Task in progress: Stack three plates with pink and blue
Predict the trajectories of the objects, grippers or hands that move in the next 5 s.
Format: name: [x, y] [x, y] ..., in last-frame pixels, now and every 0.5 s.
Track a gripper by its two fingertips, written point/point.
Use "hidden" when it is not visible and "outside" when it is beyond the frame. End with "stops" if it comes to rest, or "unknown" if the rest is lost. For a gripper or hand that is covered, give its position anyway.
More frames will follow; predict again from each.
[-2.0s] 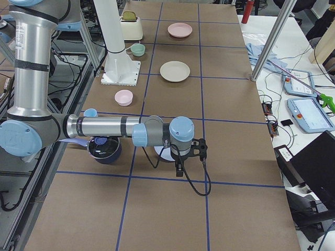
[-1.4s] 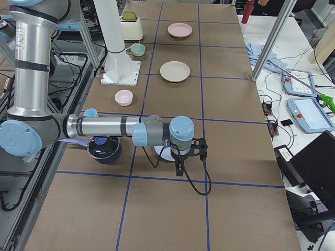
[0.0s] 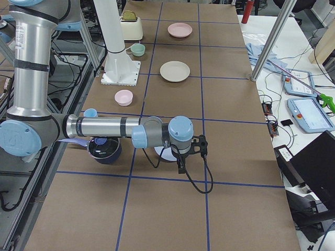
pink plate: [180, 30] [180, 30] [180, 30] [180, 30] [180, 30] [180, 30] [182, 30] [186, 32] [183, 39] [179, 49] [174, 58]
robot's left gripper: outside/[188, 2] [189, 10]/[187, 13] [185, 18]/[183, 22] [183, 21]/[182, 25] [182, 23]/[181, 26] [181, 25]/[180, 27] [181, 26]/[181, 26] [186, 26]/[186, 26] [184, 30]/[184, 30] [177, 45]/[177, 45] [174, 51]/[174, 51]
robot's right gripper: [180, 151]/[181, 169] [180, 150]/[182, 168] [180, 150]/[182, 168] [180, 150]/[181, 168] [180, 150]/[182, 168] [180, 150]/[182, 168] [180, 149]/[182, 167] [181, 146]/[183, 164] [181, 145]/[183, 162] [181, 142]/[184, 159] [181, 140]/[184, 157]

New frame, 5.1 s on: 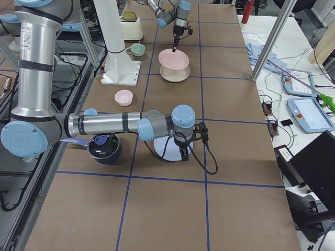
pink plate: [174, 59] [174, 62] [174, 66] [175, 69] stops
robot's left gripper: [174, 52]/[174, 52] [174, 55]/[174, 55] [174, 56]/[174, 56] [175, 55]/[175, 57] [179, 49]/[179, 50] [183, 45]/[184, 46] stops
robot's right gripper: [181, 140]/[184, 157] [181, 140]/[184, 157] [180, 140]/[184, 157] [181, 140]/[184, 157] [179, 142]/[181, 158] [178, 144]/[179, 160] [179, 146]/[179, 162] [176, 150]/[176, 165] [175, 152]/[175, 165] [175, 153]/[174, 165] [175, 158]/[175, 159]

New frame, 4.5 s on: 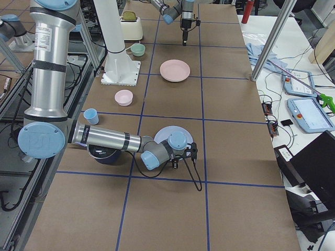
blue plate: [173, 143] [176, 139] [180, 128] [188, 96] [189, 78] [181, 72] [175, 67] stops
robot's left gripper: [184, 45]/[184, 46] [184, 45]/[184, 46] [185, 44]/[185, 45] [187, 39]/[187, 40] [190, 37]/[189, 38] [193, 34]/[192, 36] [193, 34]/[192, 35] [193, 34]/[192, 35] [192, 34]/[192, 36] [192, 31]/[191, 33] [193, 19]/[190, 21]
robot's right gripper: [175, 153]/[174, 165] [175, 158]/[175, 159] [180, 145]/[180, 145] [190, 110]/[190, 111] [181, 83]/[181, 84] [171, 77]/[171, 78] [170, 77]/[169, 77] [170, 76]/[170, 77] [171, 75]/[170, 79] [179, 78]/[175, 88] [186, 102]/[185, 114]

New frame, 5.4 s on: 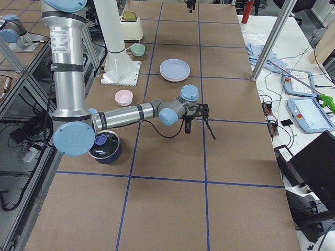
robot's left gripper: [194, 10]/[191, 13] [192, 3]/[189, 6] outside/[187, 3] outside/[187, 2] outside/[187, 2] outside/[188, 2] outside/[188, 3] outside stops
robot's right gripper: [188, 119]/[188, 133] [189, 138]/[191, 153] [189, 143]/[191, 160] [190, 143]/[191, 159] [190, 142]/[192, 159] [190, 141]/[192, 158] [188, 144]/[189, 161] [184, 149]/[184, 166] [182, 150]/[183, 167] stops

